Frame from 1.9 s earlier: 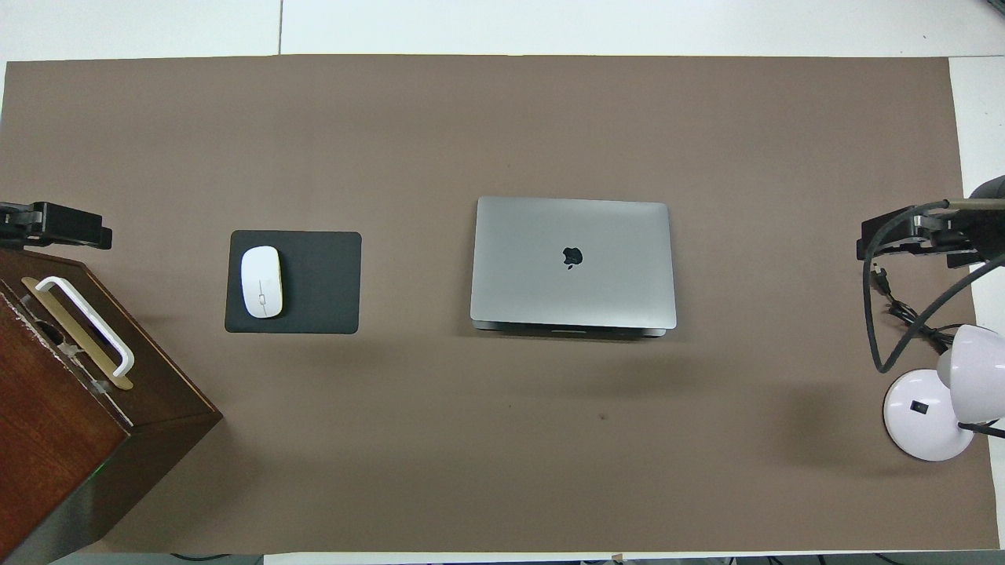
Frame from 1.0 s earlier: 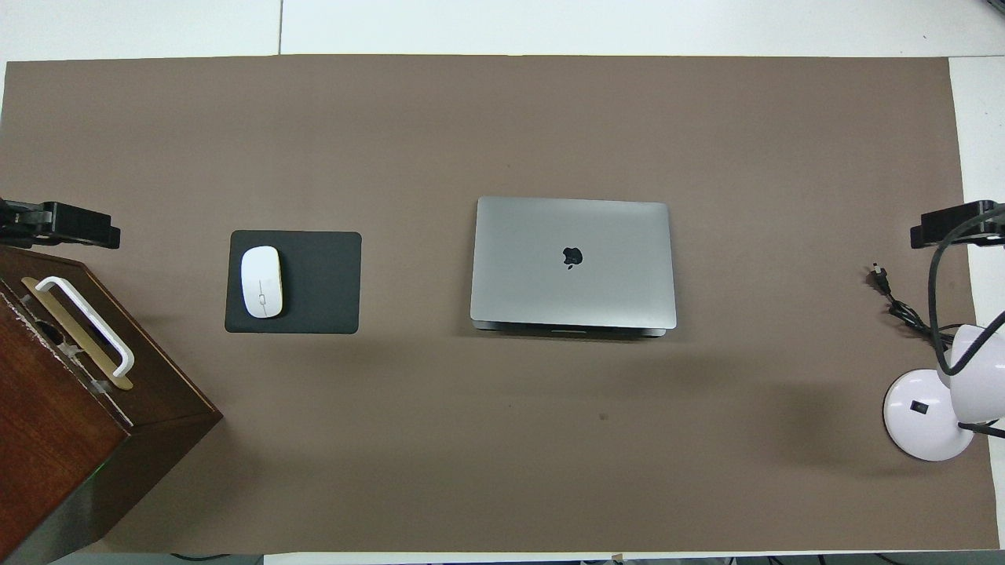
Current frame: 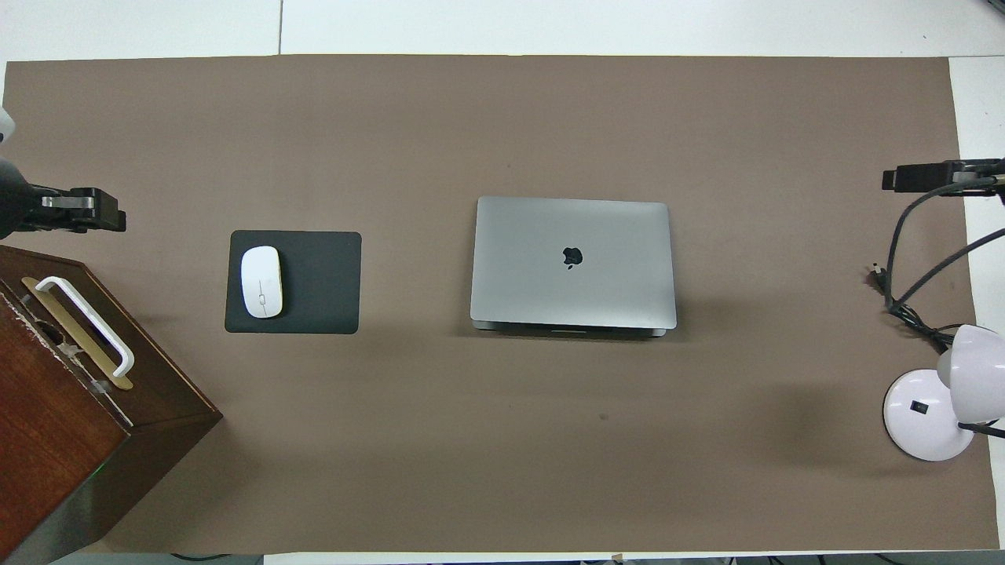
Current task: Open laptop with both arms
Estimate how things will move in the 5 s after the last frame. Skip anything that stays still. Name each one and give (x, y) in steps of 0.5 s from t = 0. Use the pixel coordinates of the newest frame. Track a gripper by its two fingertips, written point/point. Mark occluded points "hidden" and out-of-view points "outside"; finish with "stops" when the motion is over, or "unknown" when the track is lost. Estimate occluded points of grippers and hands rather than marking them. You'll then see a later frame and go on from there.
robot's left gripper: (117, 219)/(79, 221) (132, 207)/(131, 207) (268, 211)/(267, 211) (350, 275)/(349, 275) (385, 306)/(385, 306) (418, 328)/(417, 328) (453, 348)/(453, 348) (463, 356)/(463, 356) (464, 348)/(464, 347) (476, 329)/(475, 329) (477, 322)/(477, 322)
robot's right gripper: (959, 177)/(887, 177) (829, 194)/(778, 166) (736, 243)/(701, 199) (675, 298)/(645, 253) (635, 318)/(609, 275) (610, 331)/(585, 289) (598, 344)/(573, 301) (613, 336)/(588, 294) (616, 335)/(592, 293) stops

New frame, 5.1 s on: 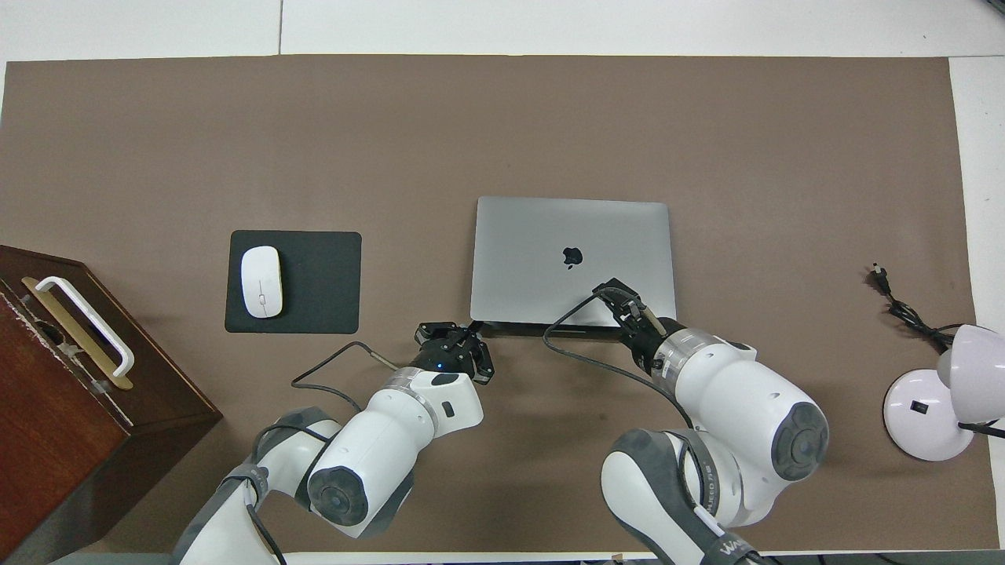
silver laptop: (573, 265) (573, 265) (573, 265) (574, 265) (575, 265) (576, 264) (575, 257) (576, 244) stops
robot's right gripper: (623, 332)/(598, 290) (624, 331)/(600, 289) (626, 323)/(603, 279) (625, 304)/(603, 260) (626, 270)/(606, 222) (633, 238)/(614, 188) (643, 202)/(625, 149) (641, 172)/(623, 116) (645, 161)/(627, 104) (611, 189)/(589, 125) (750, 50)/outside

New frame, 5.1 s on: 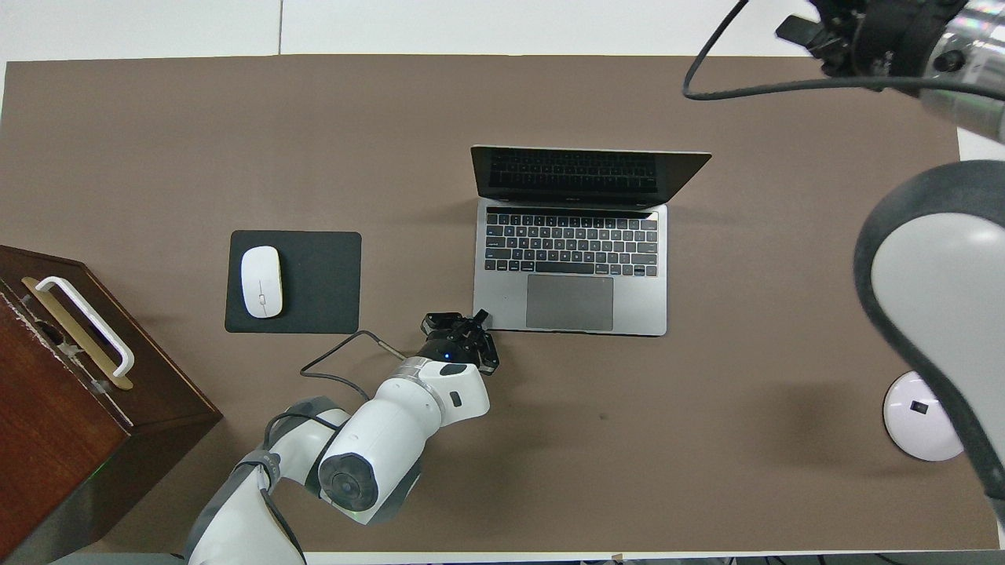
robot's left gripper: (483, 311)/(483, 311) (466, 293)/(466, 293) (457, 286)/(457, 285) (430, 281)/(429, 281) (393, 267)/(393, 267) (333, 239)/(333, 239) (225, 237)/(214, 232) (165, 242)/(94, 222) (103, 229)/(23, 225) (66, 220)/outside (77, 226)/outside
robot's right gripper: (788, 17)/outside outside outside/(911, 98) outside/(930, 218) (975, 236)/(889, 234) (958, 242)/(874, 238) (960, 243)/(877, 239) (973, 236)/(888, 231) stops

